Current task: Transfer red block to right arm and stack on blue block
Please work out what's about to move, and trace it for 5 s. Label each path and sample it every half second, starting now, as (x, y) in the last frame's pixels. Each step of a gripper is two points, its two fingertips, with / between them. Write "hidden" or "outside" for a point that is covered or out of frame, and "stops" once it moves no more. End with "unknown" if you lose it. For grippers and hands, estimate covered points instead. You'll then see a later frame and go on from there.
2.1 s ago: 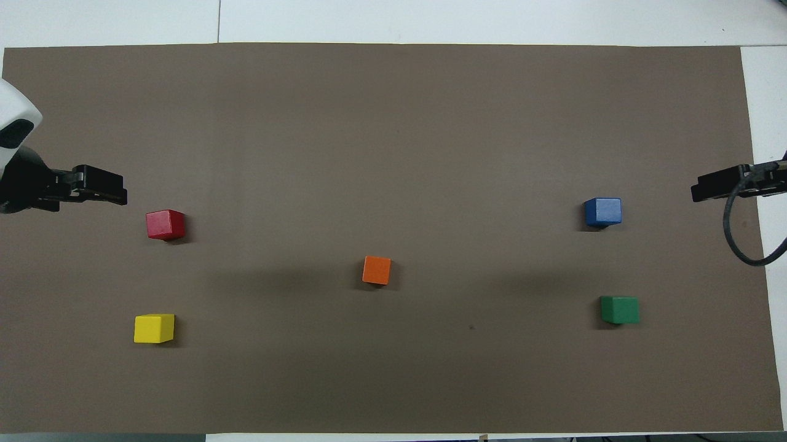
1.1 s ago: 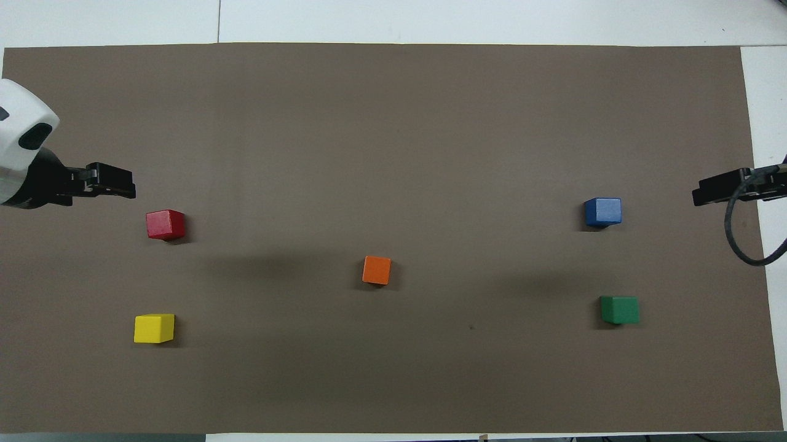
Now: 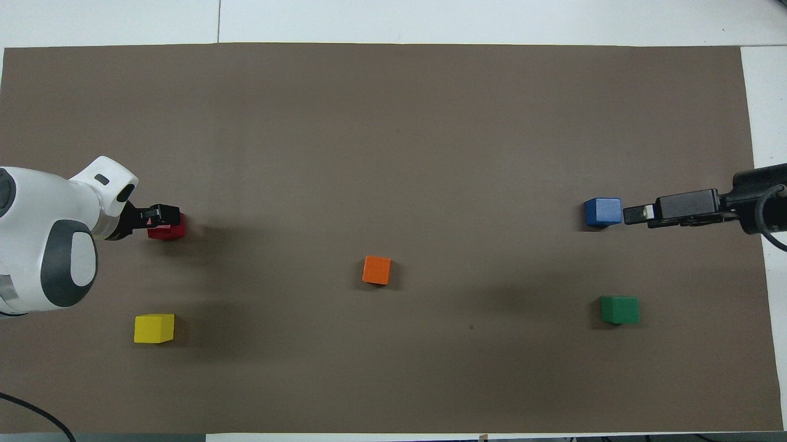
red block: (166, 225) (166, 225) (164, 229) (210, 240) (275, 276) (351, 263) (385, 285) (386, 298) (384, 297) (378, 299) (377, 301)
robot's left gripper: (176, 218)/(133, 226) (181, 220)/(150, 228) (180, 221)/(156, 232) (227, 221)/(209, 248) (284, 256)/(276, 296) (360, 244)/(364, 284) (398, 281)/(404, 320) (390, 276)/(396, 314) (386, 276)/(393, 314) (382, 278)/(389, 316) (371, 263)/(384, 330)
robot's right gripper: (646, 221)/(625, 217) (590, 226)/(592, 220) (516, 236)/(540, 227) (454, 250)/(496, 240) (419, 258)/(469, 249) (397, 277)/(448, 268) (371, 283)/(421, 275) (358, 297)/(401, 290) (357, 303)/(395, 295) (359, 305)/(388, 299) (358, 308)/(386, 300)

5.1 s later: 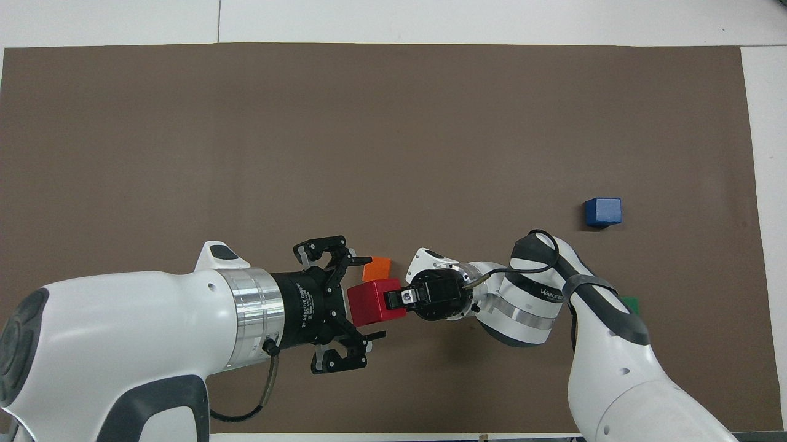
red block: (376, 301) (386, 295) (423, 274) (483, 268) (556, 282) (631, 253) (641, 212) (626, 206) (617, 211) stops
robot's left gripper: (367, 262)/(379, 330) (295, 249)/(295, 317) (203, 236)/(184, 295) (160, 238)/(114, 279) (138, 198)/(78, 217) (140, 205)/(79, 218) (137, 200)/(76, 203) (139, 197)/(77, 200) (139, 196)/(77, 198) (145, 196)/(83, 197) (135, 197)/(71, 198)
robot's right gripper: (358, 308)/(386, 300) (360, 301)/(388, 293) (402, 284)/(427, 271) (463, 277)/(480, 263) (544, 292)/(546, 288) (641, 263)/(621, 266) (649, 210)/(618, 213) (634, 204)/(606, 203) (620, 211)/(594, 210) (624, 216)/(598, 214) (627, 211)/(601, 207)

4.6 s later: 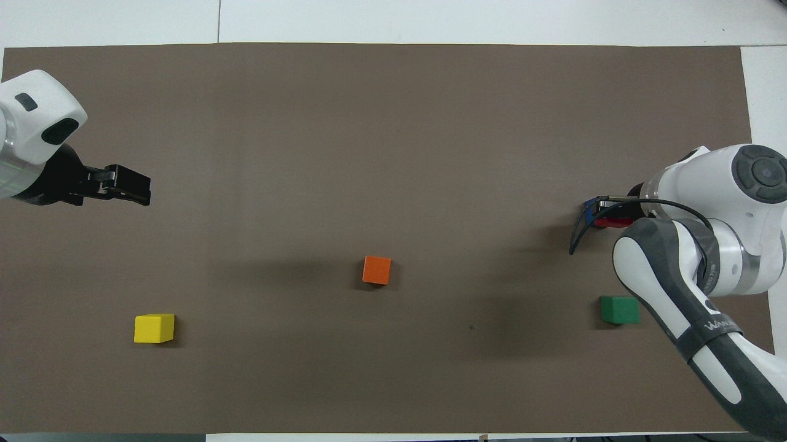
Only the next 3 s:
robot's left gripper: (146, 197)/(83, 198) (132, 197)/(67, 198) stops
robot's right gripper: (625, 213)/(599, 211) (630, 212)/(599, 207) (643, 214)/(597, 207) (700, 185)/(645, 186) (755, 210)/(691, 218) (783, 215)/(717, 224) (786, 190)/(718, 196)

